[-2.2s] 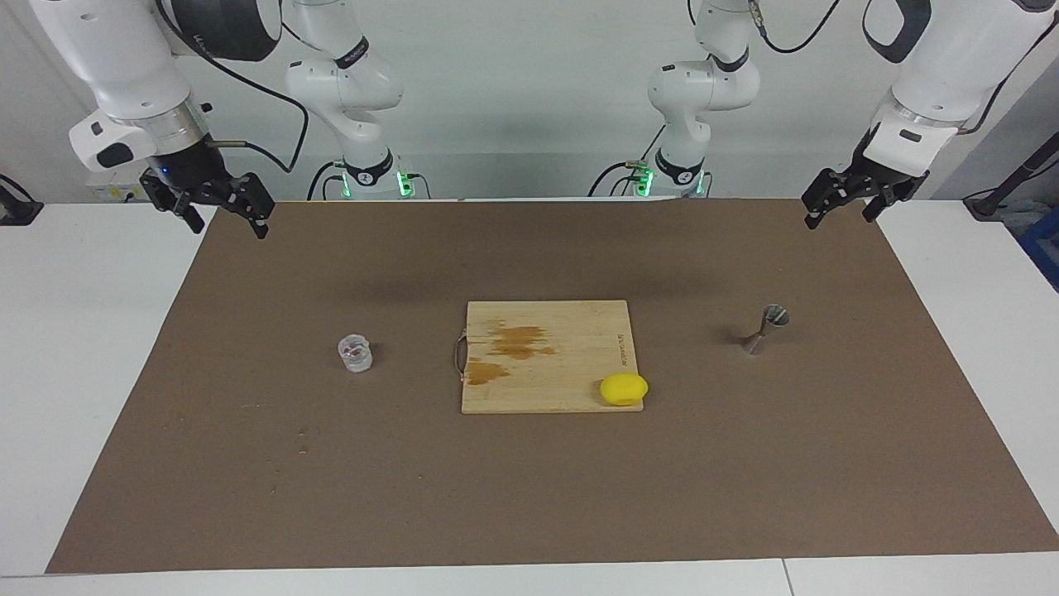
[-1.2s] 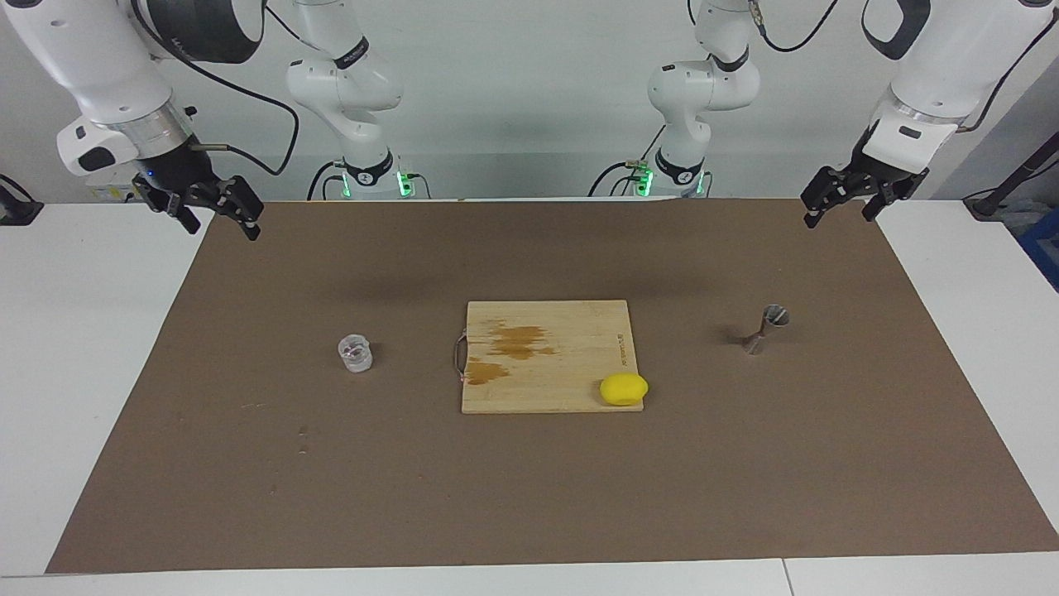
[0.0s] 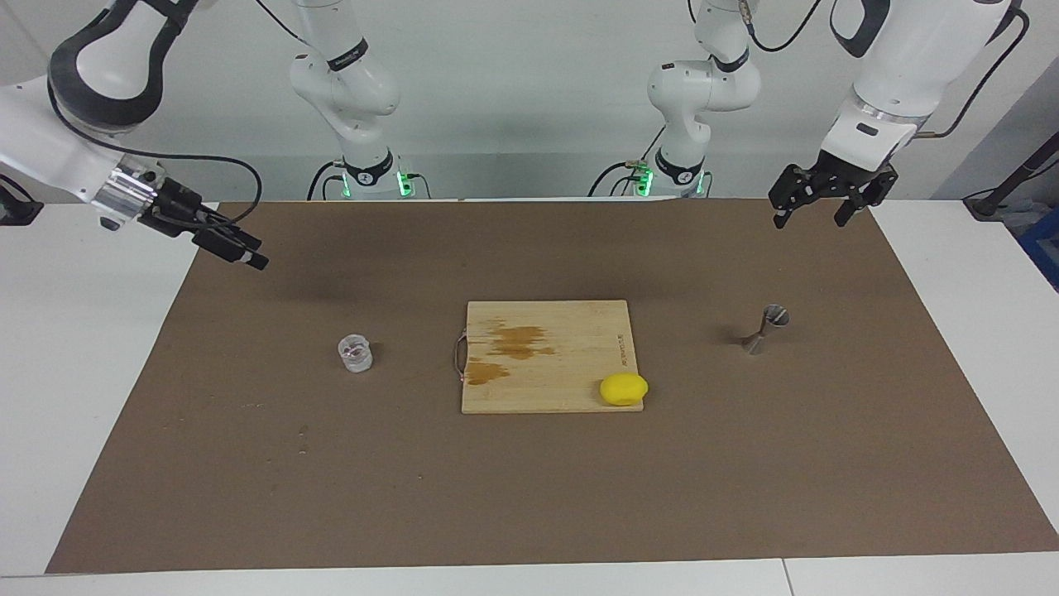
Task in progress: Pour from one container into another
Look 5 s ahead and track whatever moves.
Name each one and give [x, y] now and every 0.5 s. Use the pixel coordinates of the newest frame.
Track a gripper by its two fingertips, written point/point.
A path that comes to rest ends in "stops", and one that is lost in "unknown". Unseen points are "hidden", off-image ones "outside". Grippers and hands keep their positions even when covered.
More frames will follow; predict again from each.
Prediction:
robot's left gripper: [784, 223]/[839, 221] [770, 220]/[816, 225] [792, 236]/[825, 248] [802, 257]/[830, 282] [781, 264]/[805, 304] [788, 256]/[805, 302] [777, 255]/[789, 303] [787, 260]/[801, 307] [778, 281]/[795, 325] [774, 294]/[794, 334] [766, 294]/[785, 333]
robot's right gripper: [259, 247]/[266, 264] [282, 270]/[277, 296] [283, 285]/[274, 313] [294, 299]/[280, 343] [317, 316]/[307, 360] [330, 329]/[320, 373] [350, 335]/[343, 378] [354, 334]/[349, 375] [362, 335]/[357, 376] stops

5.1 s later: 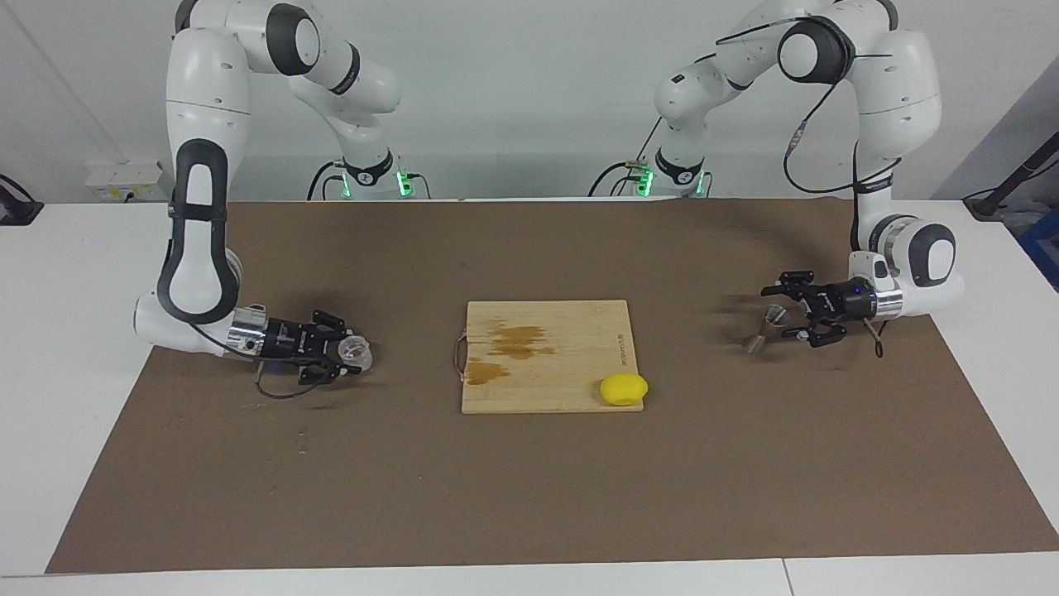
small clear glass: [354, 353] [354, 354] [353, 354] [349, 348] [346, 341] [353, 333] [375, 329] [385, 327] stops
metal jigger: [764, 329] [764, 329] [764, 329] [759, 329] [753, 328] [739, 325] [700, 320] [645, 315] [593, 321] [561, 326] [551, 328]
robot's left gripper: [764, 294]/[784, 333] [762, 294]/[781, 332] [761, 297]/[779, 330] [761, 304]/[771, 325] [757, 305]/[768, 325] [740, 303]/[747, 326] [704, 295]/[709, 318] [646, 291]/[651, 315] [586, 298]/[592, 322] [546, 303]/[552, 326] [541, 305]/[549, 328]
robot's right gripper: [365, 344]/[361, 371] [365, 346]/[362, 369] [363, 348]/[360, 370] [355, 347]/[352, 369] [352, 339]/[348, 361] [365, 326]/[360, 349] [390, 320]/[387, 343] stops

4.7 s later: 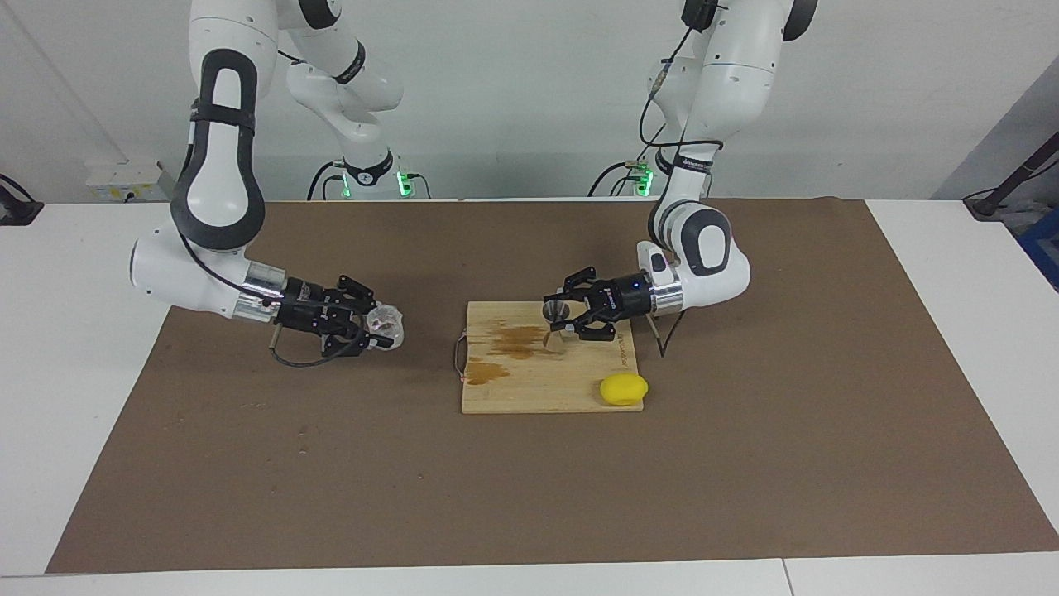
small clear glass: [386, 326] [385, 327] [389, 328] [394, 327] [419, 324] [456, 324] [495, 322] [521, 313] [523, 310] stops
robot's left gripper: [546, 304]/[552, 327] [540, 307]/[547, 329] [540, 311]/[547, 332] [542, 302]/[557, 340] [559, 307]/[577, 346] [609, 306]/[629, 343] [689, 290]/[708, 325] [762, 261]/[777, 296] [819, 257]/[835, 297] [816, 242]/[847, 285] [804, 233]/[847, 266]
robot's right gripper: [396, 319]/[393, 343] [396, 319]/[393, 343] [400, 320]/[398, 344] [401, 319]/[398, 344] [429, 317]/[426, 342] [465, 318]/[463, 342] [500, 317]/[498, 341] [531, 309]/[530, 332] [526, 308]/[527, 331] stops

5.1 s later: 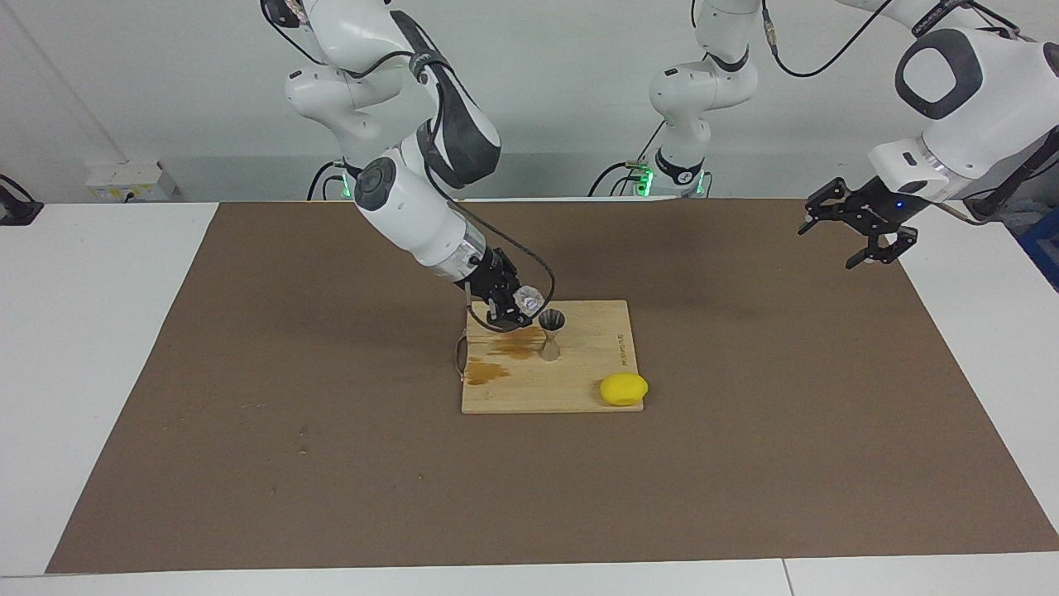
robot's left gripper: [804, 232]/[848, 263] [805, 214]/[857, 232] [817, 203]/[873, 211] [840, 208]/[899, 212] [874, 214]/[929, 210] [872, 230]/[923, 222] [867, 241]/[919, 233] [870, 246]/[922, 238] [864, 244]/[916, 236] [838, 248]/[892, 242] [808, 244]/[865, 241]

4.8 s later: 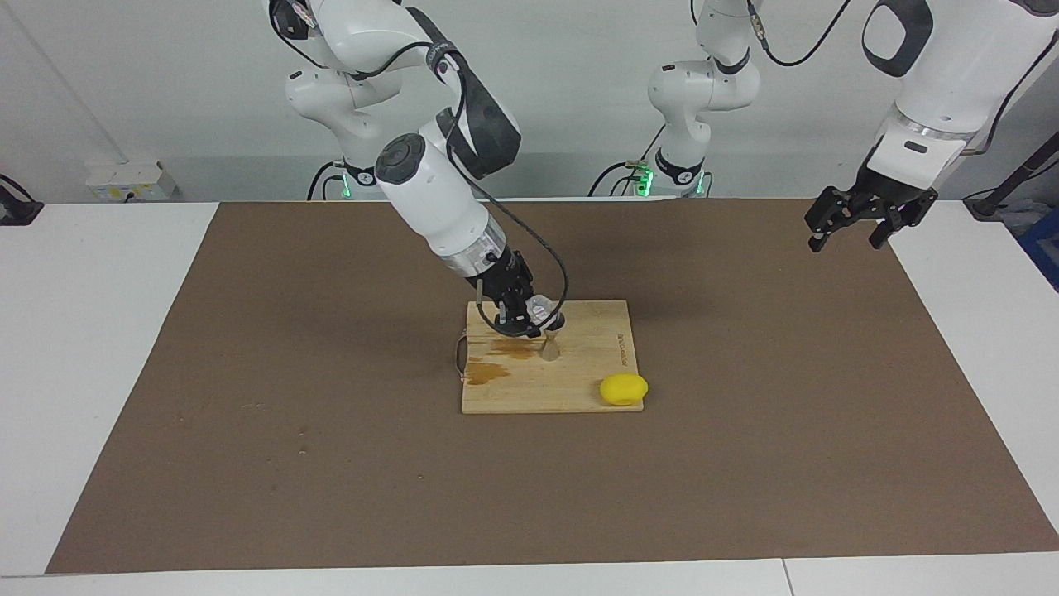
small clear glass: [538, 313] [502, 329] [442, 334] [373, 333] [330, 336] [309, 343] [301, 349] [312, 356] [336, 361] [344, 363] [351, 364]
robot's right gripper: [537, 310]/[535, 334] [514, 324]/[511, 349] [446, 331]/[443, 357] [385, 324]/[378, 349] [337, 321]/[329, 345] [323, 336]/[316, 358] [315, 342]/[307, 364] [323, 350]/[315, 372] [352, 356]/[345, 378] [362, 357]/[354, 379] [364, 357]/[356, 378]

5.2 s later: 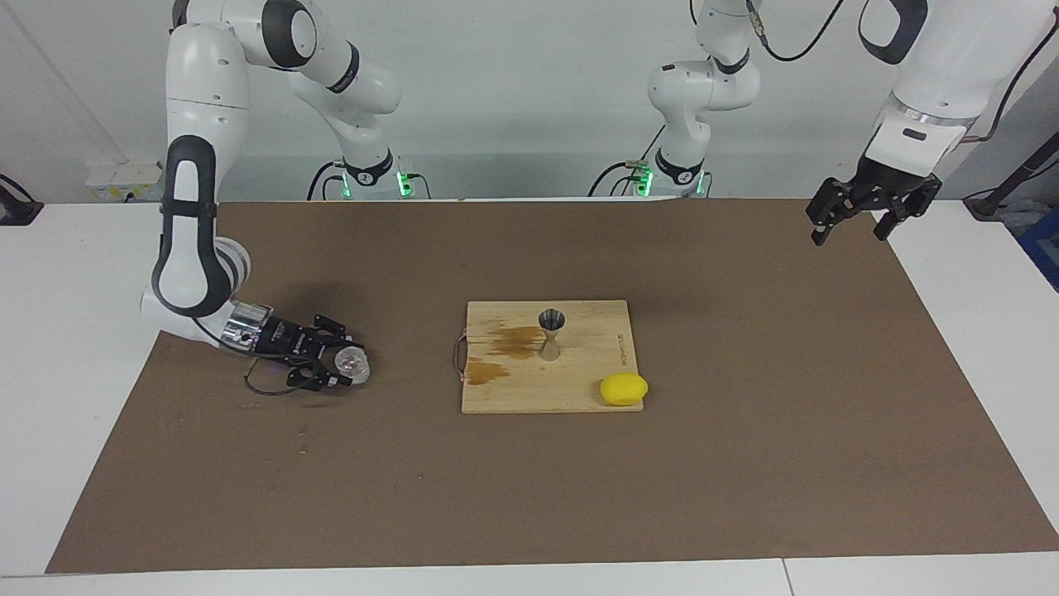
robot's right gripper: [363, 352]/[353, 382] [358, 347]/[343, 386] [342, 339]/[327, 378] [330, 324]/[319, 363] [312, 314]/[317, 349] [311, 297]/[339, 325] [285, 273]/[331, 291] [232, 225]/[287, 236] [220, 214]/[276, 224] [219, 214]/[279, 218] [218, 211]/[278, 214]

